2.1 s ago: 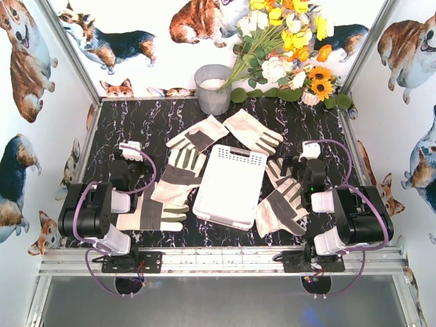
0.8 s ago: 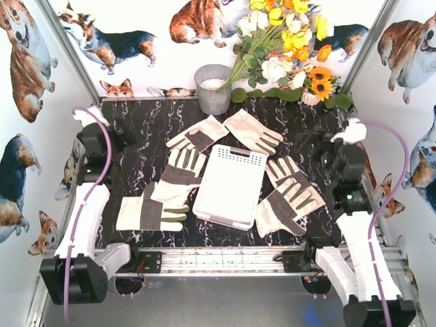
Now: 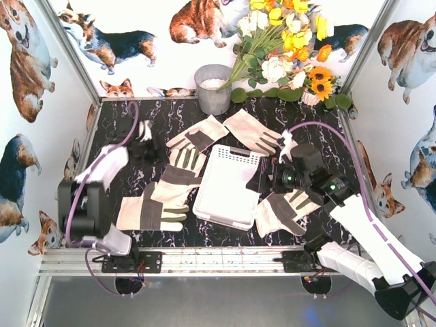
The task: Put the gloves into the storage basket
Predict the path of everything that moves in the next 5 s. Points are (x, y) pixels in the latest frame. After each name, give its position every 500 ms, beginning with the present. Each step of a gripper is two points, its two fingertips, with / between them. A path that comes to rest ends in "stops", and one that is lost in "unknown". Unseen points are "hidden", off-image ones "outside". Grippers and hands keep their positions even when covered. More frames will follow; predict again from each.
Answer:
white and grey work glove: (178, 177) (179, 178) (180, 179) (183, 187) (192, 192) (212, 195) (219, 188) (197, 171) (147, 162) (138, 175) (148, 174)
white and grey work glove: (153, 211) (153, 211) (154, 212) (157, 216) (164, 220) (182, 220) (191, 221) (191, 221) (191, 221) (192, 220) (199, 206)
white plastic storage basket: (230, 187) (230, 187) (230, 187) (230, 188) (238, 191) (260, 196) (269, 198) stops
white and grey work glove: (282, 209) (282, 209) (282, 209) (283, 209) (290, 211) (312, 215) (322, 217) stops
white and grey work glove: (294, 187) (294, 187) (294, 187) (295, 187) (302, 188) (323, 192) (332, 193) stops
left gripper: (157, 138)/(163, 160) (169, 138)/(174, 158) (171, 149)/(175, 163) (178, 164)/(180, 169) (193, 175)/(195, 178) (215, 178)/(216, 180) (222, 168)/(224, 171) (192, 154)/(193, 156) (140, 152)/(142, 155) (133, 165)/(134, 168) (142, 162)/(143, 165)
right gripper: (246, 187)/(259, 170) (242, 189)/(257, 172) (241, 189)/(256, 172) (243, 190)/(257, 173) (240, 192)/(255, 175) (238, 192)/(253, 175) (236, 195)/(251, 178) (233, 200)/(244, 181) (208, 216)/(205, 193) (191, 220)/(187, 198) (198, 204)/(195, 186)

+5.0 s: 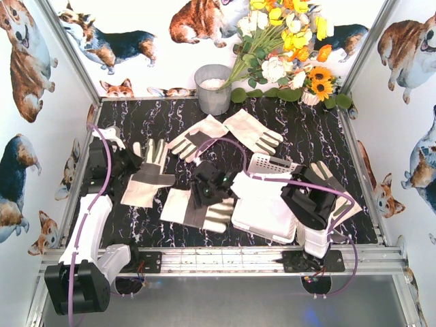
white and grey work glove: (147, 174) (164, 175) (185, 186) (186, 195) (187, 205) (187, 207) (187, 208) (193, 215) (197, 214) stops
white and grey work glove: (198, 208) (216, 180) (222, 169) (221, 170) stops
left gripper: (141, 162)/(142, 165) (156, 162)/(157, 165) (172, 173)/(174, 176) (172, 182)/(174, 185) (172, 192)/(174, 195) (172, 194)/(173, 197) (172, 197)/(173, 200) (179, 205)/(180, 207) (177, 199)/(180, 205) (166, 160)/(174, 183) (153, 138)/(162, 162)
right gripper: (197, 206)/(193, 188) (212, 181)/(209, 161) (220, 173)/(218, 153) (215, 188)/(212, 166) (209, 202)/(206, 179) (209, 207)/(206, 187) (213, 202)/(211, 197) (217, 209)/(215, 205) (220, 209)/(218, 201) (220, 200)/(217, 175) (231, 176)/(230, 149)

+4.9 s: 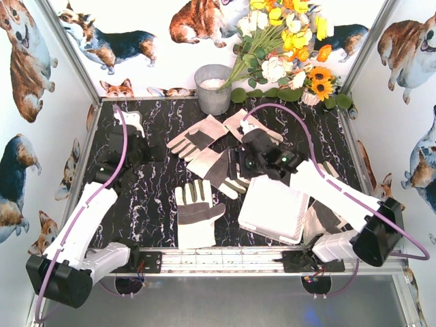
white and grey work glove: (219, 171) (219, 171) (219, 171) (219, 171) (221, 166) (230, 138) (223, 157) (218, 177) (217, 173) (196, 167) (203, 170)
left gripper: (154, 136)/(163, 160) (151, 144)/(160, 167) (152, 142)/(160, 166) (155, 141)/(162, 166) (156, 140)/(164, 166) (157, 140)/(164, 166) (180, 152)/(189, 161) (204, 167)/(210, 172) (209, 170)/(210, 172) (193, 166)/(194, 168) (205, 169)/(206, 171)
right gripper: (231, 179)/(230, 153) (233, 158)/(231, 134) (235, 146)/(234, 125) (232, 147)/(231, 131) (232, 147)/(232, 143) (233, 126)/(233, 123) (231, 145)/(231, 142) (227, 163)/(228, 160) (231, 162)/(232, 159) (228, 159)/(239, 150) (222, 156)/(240, 166)

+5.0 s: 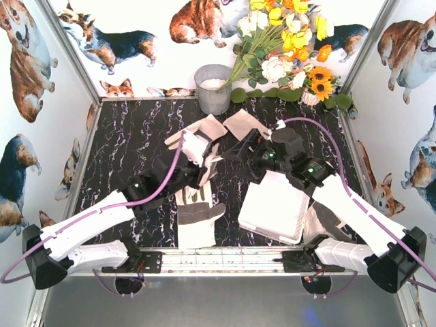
white and grey work glove: (204, 170) (213, 181) (217, 183) (220, 182) (234, 177) (235, 165) (230, 154) (226, 157) (222, 161) (216, 175) (211, 189)
left gripper: (206, 169)/(206, 172) (217, 182)/(217, 184) (217, 182)/(224, 190) (205, 163)/(235, 191) (207, 161)/(226, 181) (221, 172)/(228, 176) (228, 171)/(230, 174) (223, 169)/(224, 171) (212, 166)/(214, 168) (206, 177)/(207, 179) (200, 188)/(201, 191)
right gripper: (221, 156)/(240, 168) (231, 156)/(243, 175) (236, 165)/(241, 174) (238, 171)/(240, 173) (238, 173)/(239, 171) (240, 170)/(240, 168) (238, 164)/(239, 162) (238, 167)/(239, 165) (238, 170)/(239, 167) (232, 180)/(232, 178) (225, 192)/(225, 189)

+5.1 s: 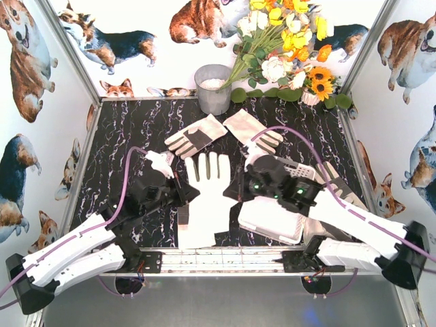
white and grey work glove: (209, 193) (201, 205) (197, 214) (198, 216) (201, 217) stops
left gripper: (199, 191)/(200, 194) (190, 203)/(192, 206) (185, 211)/(186, 214) (184, 215)/(185, 217) (180, 209)/(182, 217) (182, 208)/(184, 215) (185, 208)/(187, 212) (186, 209)/(187, 212) (184, 206)/(185, 209) (181, 203)/(183, 206) (180, 200)/(184, 205)
right gripper: (223, 195)/(223, 192) (213, 206)/(214, 203) (208, 214)/(208, 211) (209, 217)/(209, 214) (214, 219)/(214, 216) stops

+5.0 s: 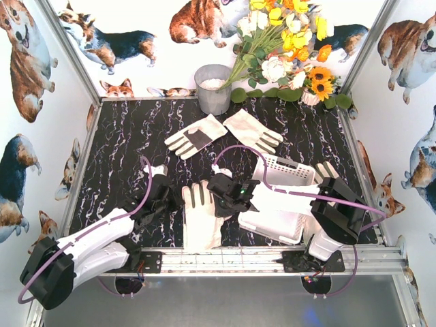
left gripper: (180, 200)/(184, 204) (186, 200)/(190, 206) (189, 204)/(191, 207) (189, 205)/(190, 207) (186, 203)/(188, 205) (185, 201)/(187, 204) (186, 202)/(187, 204) (185, 199)/(187, 203) (183, 191)/(188, 198) (187, 197)/(191, 203) (190, 199)/(191, 202)
right gripper: (215, 216)/(215, 213) (215, 216)/(215, 213) (215, 216)/(215, 213) (214, 215)/(214, 213) (212, 214)/(212, 211) (211, 213)/(211, 210) (211, 214)/(211, 211) (211, 215)/(211, 212) (211, 215)/(211, 212) (213, 214)/(212, 210) (219, 212)/(217, 204)

